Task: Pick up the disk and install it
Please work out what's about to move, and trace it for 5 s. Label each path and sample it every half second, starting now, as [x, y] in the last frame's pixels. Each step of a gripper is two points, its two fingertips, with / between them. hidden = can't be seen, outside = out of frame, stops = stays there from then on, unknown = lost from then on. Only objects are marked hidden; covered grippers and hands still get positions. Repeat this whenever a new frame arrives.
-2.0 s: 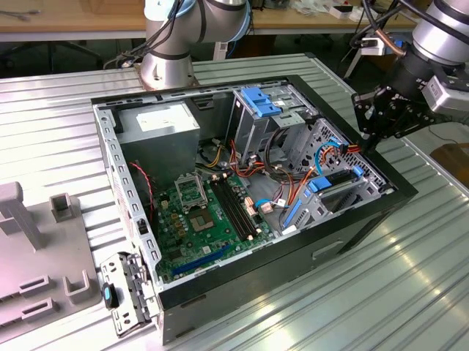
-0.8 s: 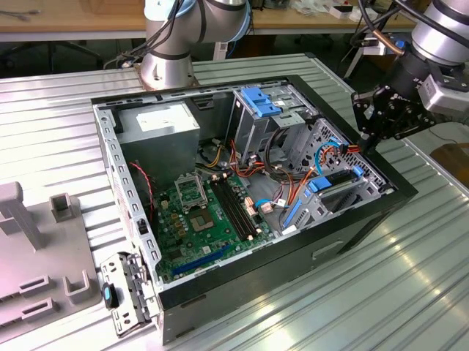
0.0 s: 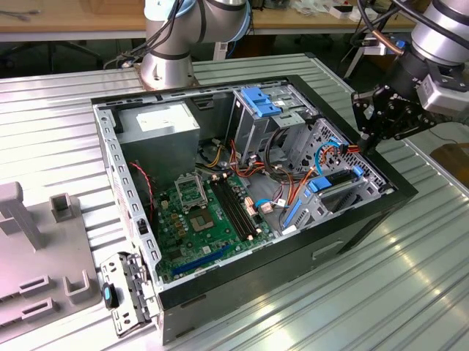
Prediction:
black SATA power connector: [364, 148] [364, 149] [364, 149] [364, 149] [364, 150] [364, 150] [364, 151] [363, 152] [358, 155] [355, 156] [354, 157]
gripper: [364, 145]/[368, 146] [364, 145]/[368, 146] [364, 145]/[368, 146] [364, 145]/[369, 147] [365, 146]/[369, 147] [365, 147]/[369, 148] [365, 147]/[370, 149] [365, 147]/[369, 149] [358, 150]/[363, 151] stops

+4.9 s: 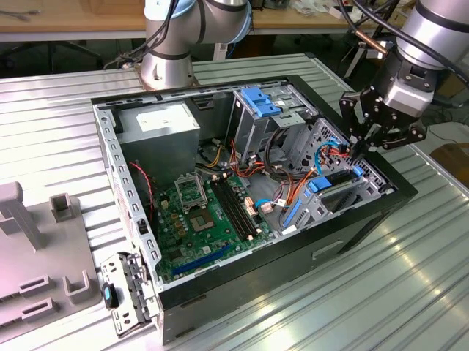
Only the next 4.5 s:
black SATA power connector: [354, 157] [354, 158] [353, 159] [353, 160] [353, 161] [351, 163] [350, 164] [347, 166] [346, 167] [344, 169]
gripper: [356, 151]/[360, 153] [356, 153]/[360, 155] [356, 154]/[360, 157] [357, 155]/[360, 158] [357, 156]/[360, 159] [354, 158]/[357, 160] [354, 158]/[357, 161] [351, 160]/[354, 163] [350, 162]/[353, 165] [348, 164]/[351, 167]

